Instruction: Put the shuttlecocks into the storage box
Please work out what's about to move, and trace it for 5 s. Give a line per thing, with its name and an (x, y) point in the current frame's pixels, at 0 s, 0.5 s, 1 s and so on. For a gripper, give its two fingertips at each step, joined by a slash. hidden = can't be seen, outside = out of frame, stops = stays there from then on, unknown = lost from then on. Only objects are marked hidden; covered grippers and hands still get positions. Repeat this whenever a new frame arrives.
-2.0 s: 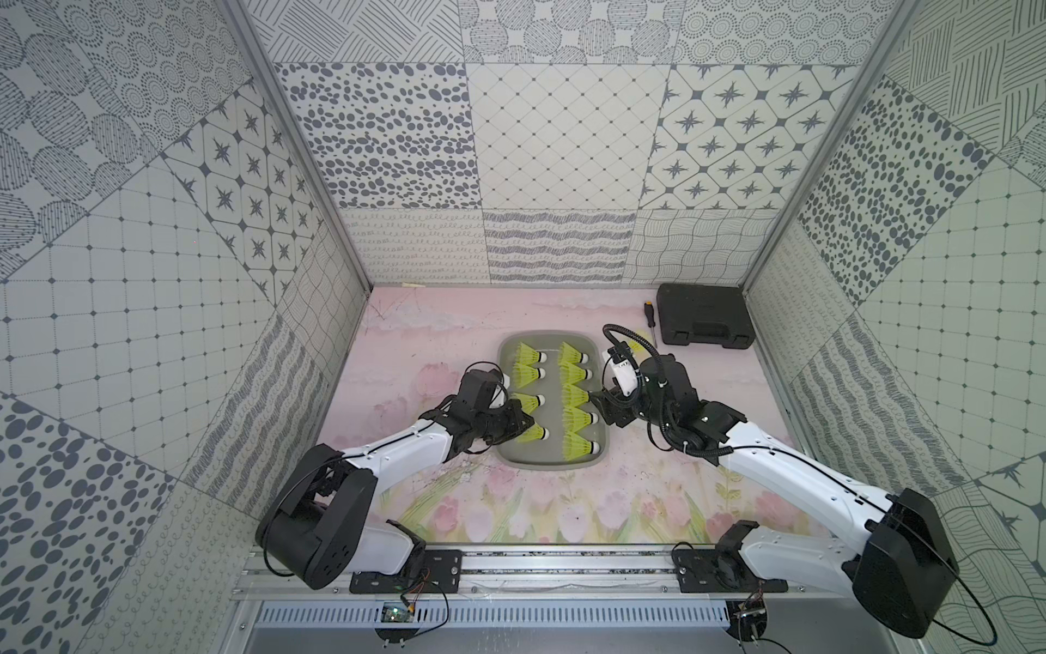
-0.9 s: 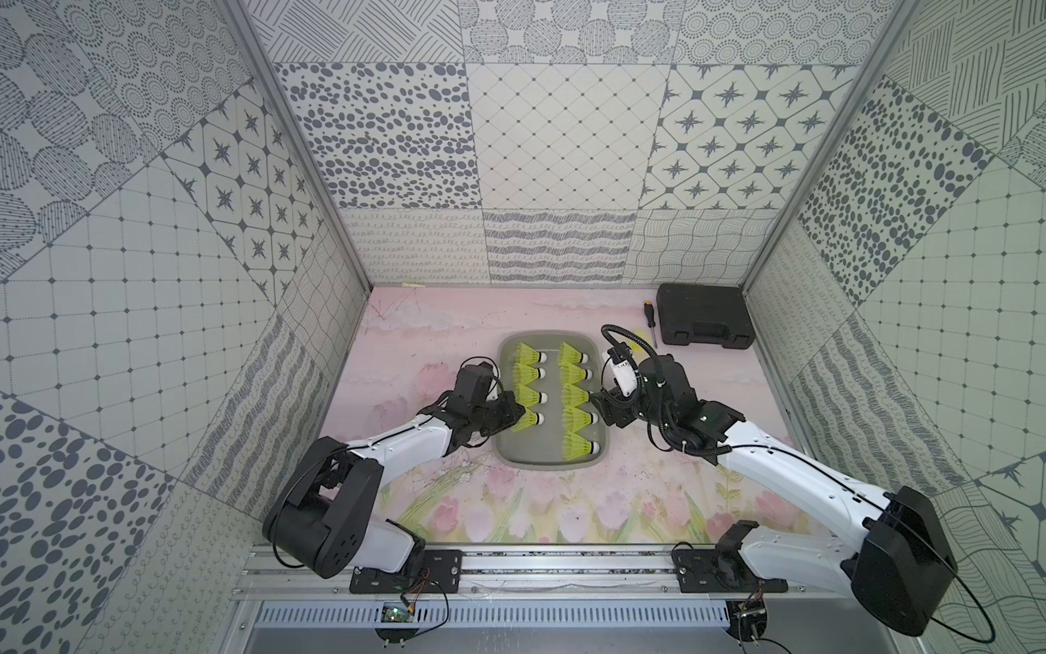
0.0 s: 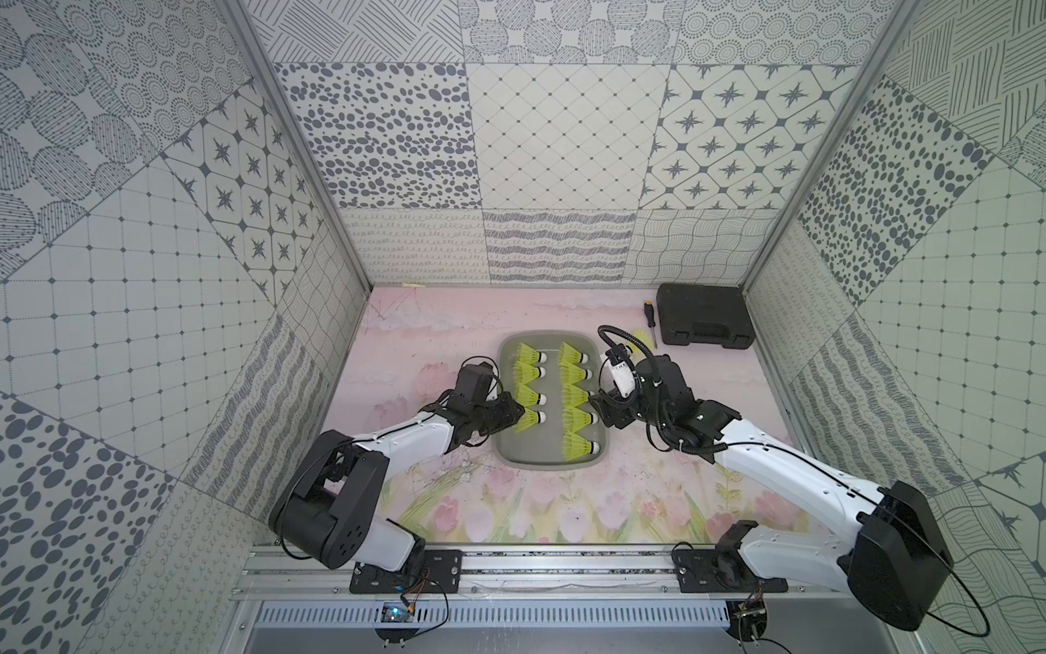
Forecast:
yellow shuttlecock: (637, 348) (637, 348) (637, 348) hidden hidden hidden hidden hidden hidden hidden (620, 372)
robot's left gripper: (519, 413)/(524, 411) (517, 412)/(526, 408) (504, 400)/(518, 395) (482, 387)/(500, 384) (475, 393)/(494, 391) (475, 393)/(493, 392) (475, 394)/(493, 393) (475, 396)/(493, 395) (477, 396)/(495, 395) (492, 393)/(508, 393) (519, 374)/(532, 376)
robot's right gripper: (588, 400)/(613, 385) (589, 399)/(614, 385) (596, 375)/(624, 373) (612, 360)/(637, 371) (622, 344)/(643, 359) (620, 343)/(639, 357) (620, 347)/(635, 358) (623, 347)/(633, 355) (629, 363)/(638, 367) (630, 381)/(639, 381) (618, 390)/(626, 386)

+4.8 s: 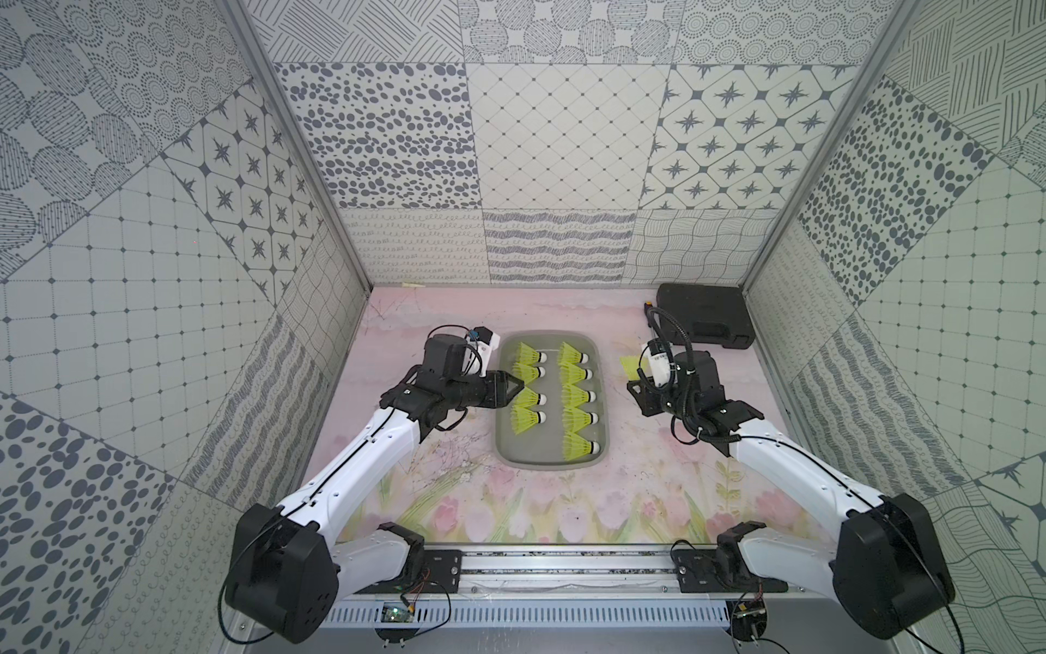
yellow shuttlecock: (633, 368) (606, 378) (577, 394) (570, 402) (569, 403) (565, 407) (553, 416) (537, 426) (532, 434) (532, 442) (529, 448)
robot's left gripper: (508, 384)/(522, 385) (531, 367)/(544, 372) (548, 374)/(561, 384) (555, 386)/(565, 397) (560, 395)/(565, 400) (564, 400)/(564, 400) (550, 403)/(550, 403) (531, 415)/(532, 415) (528, 425)/(528, 425) (528, 432)/(528, 432) (528, 438)/(528, 438)
robot's right gripper: (627, 386)/(636, 384) (602, 398)/(609, 392) (579, 414)/(584, 407) (571, 422)/(575, 414) (571, 425)/(575, 417) (568, 426)/(580, 406) (587, 406)/(609, 385) (596, 395)/(621, 376) stops

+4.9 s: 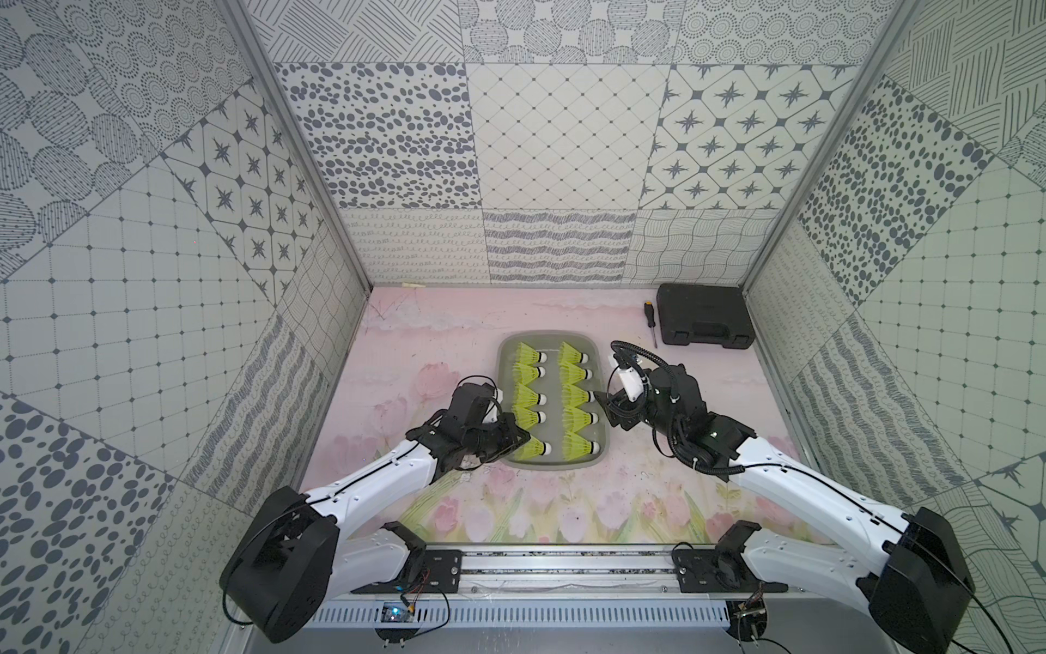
robot's left gripper: (528, 437)/(528, 437) (525, 439)/(525, 439) (523, 439)/(523, 439) (520, 437)/(520, 437) (518, 435)/(520, 434) (510, 435)/(522, 431) (487, 416)/(508, 410) (440, 396)/(469, 391) (416, 394)/(449, 389) stops
robot's right gripper: (594, 394)/(620, 376) (595, 395)/(621, 377) (595, 395)/(621, 378) (594, 396)/(621, 378) (595, 396)/(621, 378) (595, 395)/(622, 378) (611, 389)/(645, 375) (658, 377)/(700, 377) (674, 380)/(717, 385) (672, 374)/(712, 376) (667, 373)/(705, 373)

